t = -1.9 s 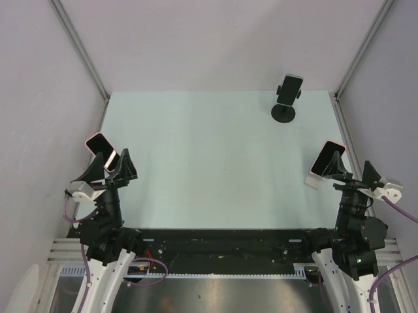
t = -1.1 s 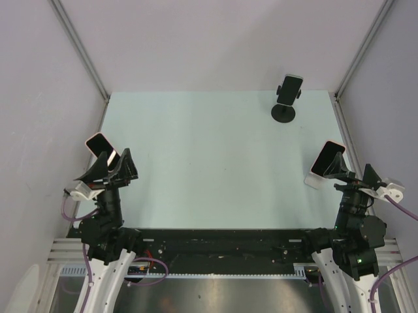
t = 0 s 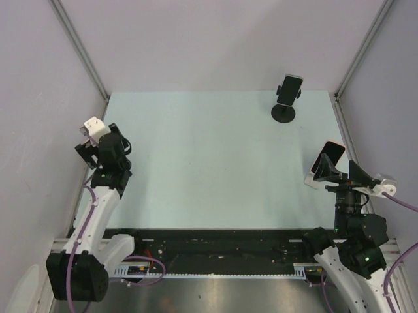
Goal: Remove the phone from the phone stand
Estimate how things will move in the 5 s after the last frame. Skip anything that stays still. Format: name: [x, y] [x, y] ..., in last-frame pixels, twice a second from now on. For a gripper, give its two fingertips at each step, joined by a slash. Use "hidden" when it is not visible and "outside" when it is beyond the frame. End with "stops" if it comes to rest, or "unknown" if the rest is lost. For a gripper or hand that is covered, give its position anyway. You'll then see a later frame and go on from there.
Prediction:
phone in pink case: hidden [103, 152] [103, 152] [103, 152] [104, 151] [137, 142] [172, 143] [172, 143] [172, 143] [169, 140] [163, 132]
black folding phone stand: [114, 166] [114, 166] [114, 166] [114, 166] [114, 166] [137, 157] [170, 156] stops
robot's left gripper: [88, 152]/[110, 138] [87, 160]/[106, 147] [92, 158]/[112, 145] [93, 161]/[112, 148] [99, 160]/[114, 150] [128, 146]/[146, 141] [166, 145]/[182, 146] [166, 145]/[182, 146] [165, 145]/[182, 146] [162, 140]/[179, 142] [156, 134]/[174, 133]
robot's right gripper: [324, 153]/[350, 159] [320, 154]/[347, 158] [320, 154]/[347, 158] [319, 154]/[346, 158] [319, 154]/[346, 158] [318, 155]/[346, 158] [318, 155]/[345, 157] [317, 155]/[344, 157] [316, 155]/[343, 157] [313, 156]/[341, 156] [272, 154]/[296, 143]

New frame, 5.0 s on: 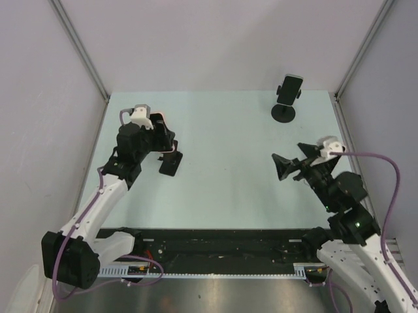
phone in pink case: [163, 132] [175, 140] [181, 144] [183, 145] [205, 148] [239, 147] [263, 152] [267, 159] [269, 159] stops
robot's left gripper: [156, 134]/[174, 133] [174, 143]/[188, 140] [185, 149]/[198, 147] [185, 149]/[198, 147] [175, 142]/[193, 143] [136, 141]/[159, 144] [130, 152]/[155, 154] [130, 152]/[154, 153] [130, 152]/[155, 153] [131, 152]/[155, 153] [148, 153]/[171, 156]
robot's right gripper: [273, 154]/[297, 143] [220, 169]/[234, 158] [188, 169]/[201, 160] [189, 159]/[190, 158] [198, 162]/[200, 162] [241, 157]/[243, 157] [264, 162]/[265, 163] [268, 167]/[269, 167] [268, 164]/[277, 167] [263, 162]/[282, 166] [270, 142]/[292, 141]

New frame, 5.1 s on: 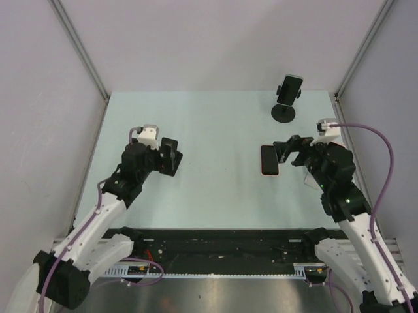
black folding phone stand: [170, 156] [170, 156] [170, 156] [168, 150] [138, 125] [122, 125] [121, 125] [121, 125] hidden [121, 125] [121, 125]
robot's left gripper: [150, 151]/[173, 154] [156, 141]/[177, 145] [160, 143]/[180, 148] [162, 141]/[177, 144] [127, 116]/[143, 114] [111, 117]/[126, 115] [110, 118]/[129, 115] [109, 112]/[128, 104] [138, 135]/[155, 125] [152, 149]/[174, 151] [155, 150]/[178, 156]
robot's right gripper: [275, 142]/[298, 140] [289, 151]/[314, 149] [291, 151]/[316, 150] [290, 152]/[314, 151] [290, 152]/[314, 151] [288, 152]/[311, 151] [288, 151]/[311, 151] [289, 150]/[312, 151] [294, 149]/[317, 154] [311, 146]/[335, 157] [327, 142]/[349, 156]

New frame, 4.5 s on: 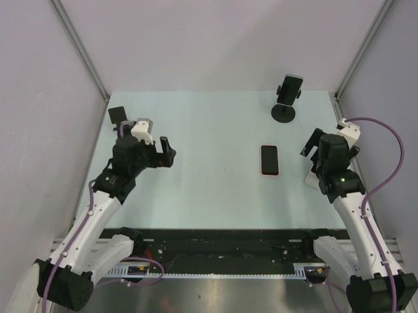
phone in pink case: [328, 159] [328, 159] [328, 159] [327, 158] [325, 154] [302, 149] [256, 151] [246, 160] stops
robot's left gripper: [152, 149]/[174, 151] [155, 150]/[178, 156] [158, 151]/[181, 158] [160, 152]/[183, 159] [163, 153]/[185, 161] stops
robot's right gripper: [312, 145]/[335, 157] [327, 142]/[349, 156] [325, 141]/[346, 154] [327, 145]/[344, 155] [329, 141]/[347, 152] [297, 130]/[318, 135] [246, 145]/[265, 142] [237, 152]/[254, 150] [239, 152]/[256, 152] [240, 148]/[256, 148] [239, 149]/[255, 149]

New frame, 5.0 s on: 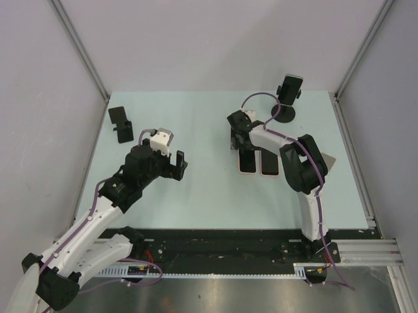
white folding phone stand: [320, 171] [320, 171] [320, 171] [320, 171] [320, 171] [320, 171] [320, 171] [320, 171] [320, 171] [320, 171] [310, 166]
robot's right gripper: [238, 149]/[255, 149] [235, 151]/[254, 151] [236, 154]/[253, 154] [240, 155]/[256, 155] [243, 154]/[259, 155] [243, 153]/[260, 155] [242, 153]/[262, 155] [279, 128]/[302, 134] [328, 151]/[347, 166] [318, 152]/[336, 166] [319, 156]/[333, 166]

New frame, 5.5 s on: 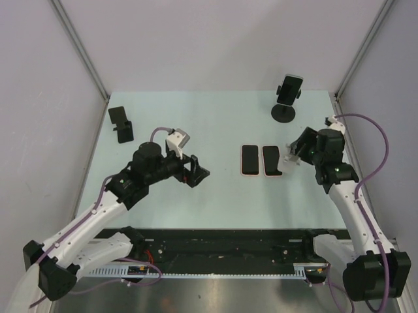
white folding phone stand: [291, 157] [259, 161] [234, 166] [231, 166] [228, 167] [211, 158] [184, 132] [163, 123] [157, 122] [154, 124] [154, 125]
robot's left gripper: [192, 160]/[209, 172] [219, 160]/[233, 168] [228, 165]/[236, 168] [226, 170]/[233, 171] [228, 170]/[231, 171] [211, 165]/[214, 164] [181, 137]/[183, 135] [162, 124]/[164, 123] [156, 127]/[158, 125] [151, 134]/[157, 128] [143, 133]/[154, 124]
robot's right gripper: [293, 145]/[308, 152] [247, 153]/[261, 156] [237, 154]/[251, 156] [235, 154]/[249, 157] [230, 156]/[244, 158] [231, 153]/[251, 154] [252, 151]/[274, 153] [257, 155]/[280, 156] stops

